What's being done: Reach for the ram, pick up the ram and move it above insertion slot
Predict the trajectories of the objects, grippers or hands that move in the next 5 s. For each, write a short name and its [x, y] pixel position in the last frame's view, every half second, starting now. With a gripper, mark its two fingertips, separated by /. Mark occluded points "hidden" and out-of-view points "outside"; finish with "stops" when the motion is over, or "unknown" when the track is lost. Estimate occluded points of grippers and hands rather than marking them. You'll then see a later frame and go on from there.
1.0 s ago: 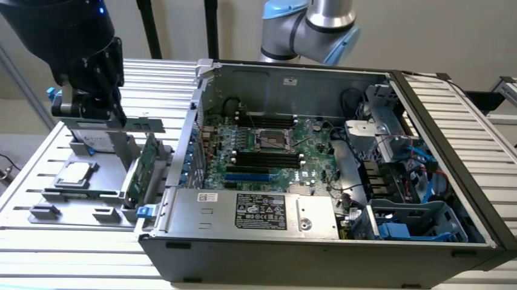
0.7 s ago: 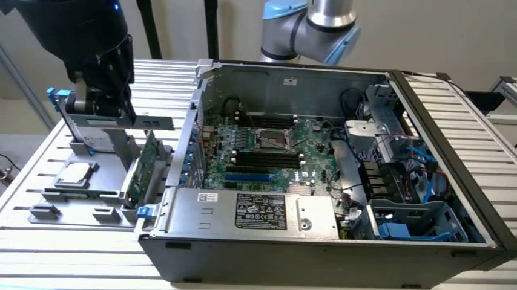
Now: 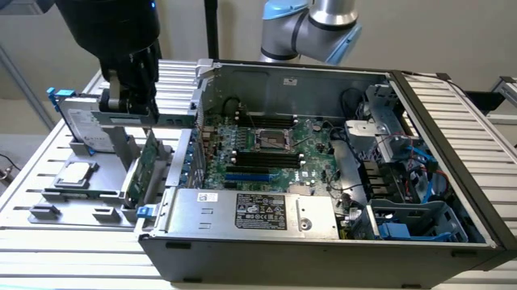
green RAM stick: [145, 120] [161, 119] [178, 119] [194, 119] [205, 118] [216, 116] [226, 113] [235, 110] [243, 106] [252, 102] [260, 98]
gripper: [158, 119]/[157, 121] [175, 119]/[174, 120] [191, 119]/[191, 121] [207, 119]/[207, 121] [219, 118]/[219, 120] [229, 116]/[229, 118] [239, 114]/[239, 115] [249, 112]/[250, 113] [259, 109]/[259, 110] [266, 104]/[266, 106] [272, 99]/[272, 101]

